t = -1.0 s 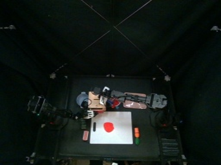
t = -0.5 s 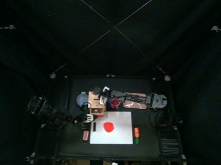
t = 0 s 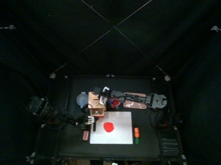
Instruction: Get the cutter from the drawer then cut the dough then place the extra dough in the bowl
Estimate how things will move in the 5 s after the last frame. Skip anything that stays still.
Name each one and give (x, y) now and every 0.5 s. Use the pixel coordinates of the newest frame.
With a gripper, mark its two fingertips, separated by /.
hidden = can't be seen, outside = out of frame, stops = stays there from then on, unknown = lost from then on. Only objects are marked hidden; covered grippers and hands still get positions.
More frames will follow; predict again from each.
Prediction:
left gripper: (99, 119)/(98, 118) (98, 120)/(98, 118) (98, 122)/(97, 119) (99, 124)/(98, 122) (97, 125)/(96, 122) (92, 124)/(92, 120) (86, 123)/(87, 117) stops
right gripper: (99, 96)/(98, 98) (98, 96)/(98, 98) (98, 96)/(97, 98) (98, 96)/(97, 98) (98, 99)/(98, 101) (98, 105)/(98, 107) (99, 110)/(99, 113) (98, 111)/(98, 114) (97, 111)/(97, 115) stops

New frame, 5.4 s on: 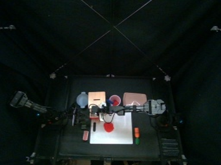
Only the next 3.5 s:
small metal dough cutter: hidden hidden hidden hidden hidden (98, 113) (103, 116) (107, 119)
right gripper: (96, 112)/(96, 116) (96, 112)/(96, 116) (96, 113)/(96, 115) (96, 113)/(96, 115) (96, 112)/(96, 114) (98, 111)/(98, 113) (104, 114)/(104, 116) (108, 116)/(108, 118)

